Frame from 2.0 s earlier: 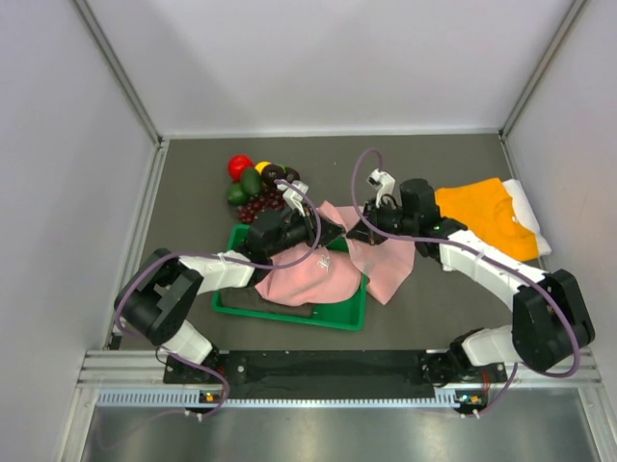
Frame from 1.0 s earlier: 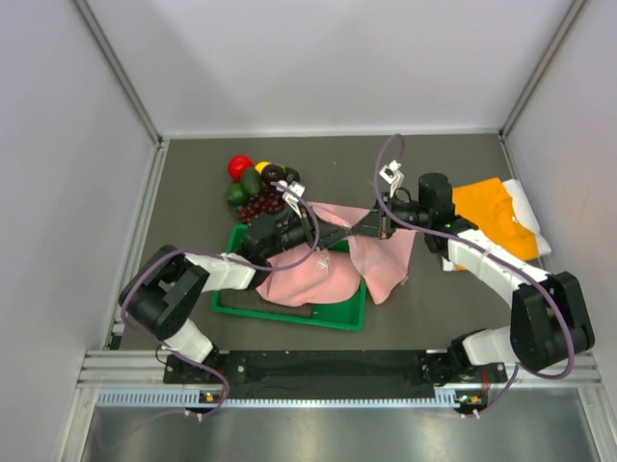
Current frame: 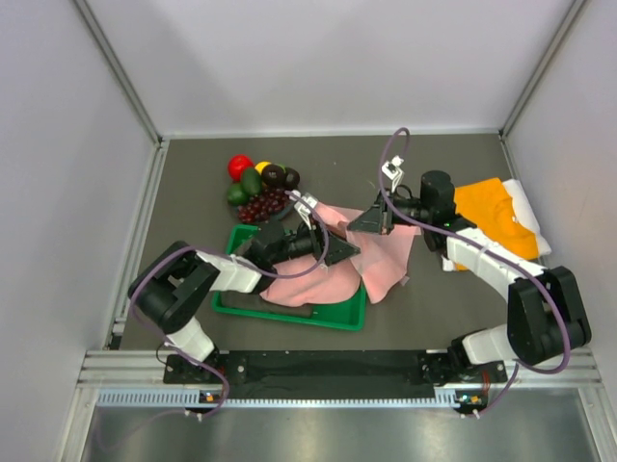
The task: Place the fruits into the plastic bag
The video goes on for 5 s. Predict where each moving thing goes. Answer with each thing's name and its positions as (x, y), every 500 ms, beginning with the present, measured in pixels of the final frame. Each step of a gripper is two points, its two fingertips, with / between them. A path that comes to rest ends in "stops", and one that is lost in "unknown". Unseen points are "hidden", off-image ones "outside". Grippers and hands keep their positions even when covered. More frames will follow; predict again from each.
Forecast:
robot's right gripper: (348, 226)/(348, 226) (349, 228)/(349, 228) (364, 225)/(364, 225) (355, 233)/(360, 230) (345, 228)/(347, 227) (356, 229)/(356, 229) (368, 220)/(370, 219) (353, 228)/(360, 224) (356, 221)/(362, 218) (354, 223)/(359, 220) (355, 223)/(355, 223)

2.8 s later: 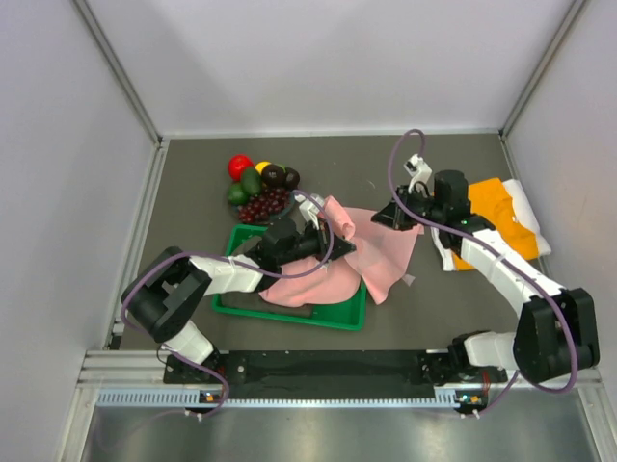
robot's left gripper: (355, 247)/(355, 247) (357, 247)/(357, 247) (358, 247)/(358, 247) (358, 248)/(358, 248) (358, 248)/(358, 248) (358, 248)/(358, 248) (358, 248)/(358, 248) (359, 249)/(359, 249) (370, 263)/(370, 263) stops
robot's right gripper: (371, 218)/(372, 218) (355, 229)/(362, 227) (355, 220)/(362, 216) (354, 223)/(360, 219) (356, 222)/(356, 222) (355, 225)/(355, 225) (365, 223)/(365, 223) (382, 218)/(387, 216) (370, 237)/(384, 236) (369, 246)/(378, 247) (371, 240)/(371, 240)

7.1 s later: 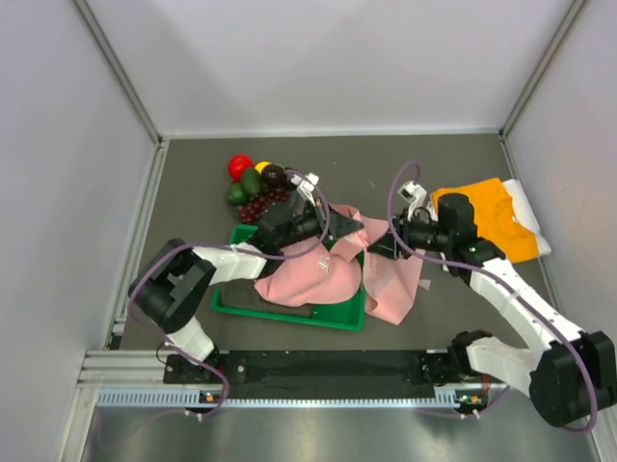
robot's left gripper: (363, 224)/(363, 224) (352, 229)/(352, 229) (351, 232)/(351, 232) (351, 231)/(351, 231) (350, 230)/(350, 230) stops
robot's right gripper: (368, 247)/(373, 243) (365, 246)/(371, 242) (357, 246)/(361, 243) (356, 248)/(359, 245) (356, 248)/(357, 247) (354, 247)/(354, 247) (353, 249)/(355, 247) (353, 249)/(353, 249) (354, 244)/(354, 244) (354, 249)/(358, 246) (350, 253)/(353, 251)

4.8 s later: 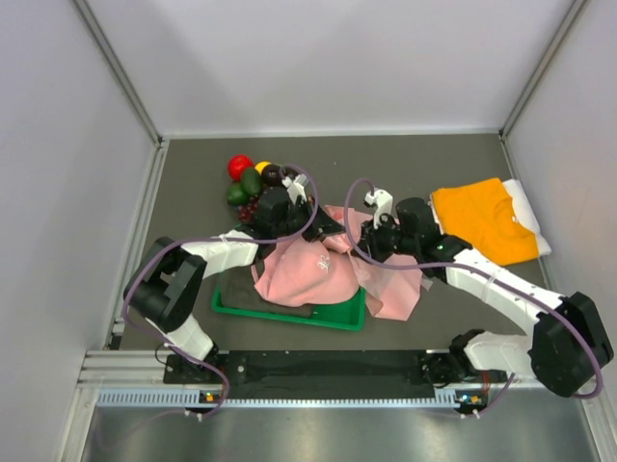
pink plastic bag: (383, 262) (382, 261) (381, 260) (382, 257) (385, 256) (387, 255) (387, 254) (387, 253) stops
robot's left gripper: (346, 229)/(346, 229) (346, 228)/(346, 228) (346, 230)/(346, 230) (345, 238)/(345, 238) (349, 233)/(349, 233) (348, 234)/(348, 234) (345, 235)/(345, 235) stops
robot's right gripper: (351, 252)/(355, 249) (350, 251)/(351, 251) (352, 247)/(352, 247) (359, 242)/(359, 242) (355, 253)/(364, 246) (356, 253)/(358, 251) (357, 250)/(357, 250) (362, 246)/(362, 246) (350, 260)/(358, 252) (353, 253)/(353, 253) (361, 242)/(361, 242)

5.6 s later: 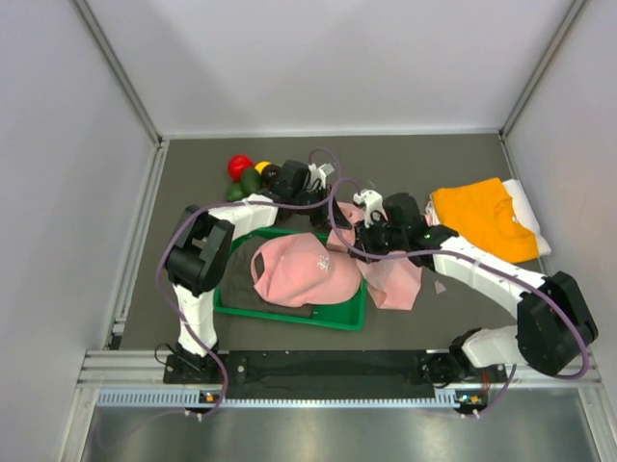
pink plastic bag: (385, 254) (384, 255) (383, 256) (382, 256) (382, 256) (387, 255) (390, 254) (387, 254) (384, 253) (390, 249) (394, 246)
robot's left gripper: (351, 227)/(351, 227) (346, 234)/(346, 234) (344, 237)/(344, 237) (342, 238)/(342, 238) (338, 240)/(338, 240) (339, 238)/(343, 236) (338, 231)/(353, 224) (330, 212)/(342, 212) (346, 222)/(351, 224) (344, 222)/(344, 222) (344, 220)/(344, 220)
robot's right gripper: (351, 254)/(354, 251) (352, 252)/(357, 249) (351, 249)/(355, 246) (352, 247)/(352, 247) (355, 247)/(355, 247) (342, 253)/(361, 239) (357, 254)/(357, 254) (361, 231)/(361, 231) (356, 235)/(356, 235) (370, 230)/(370, 230) (363, 245)/(363, 245)

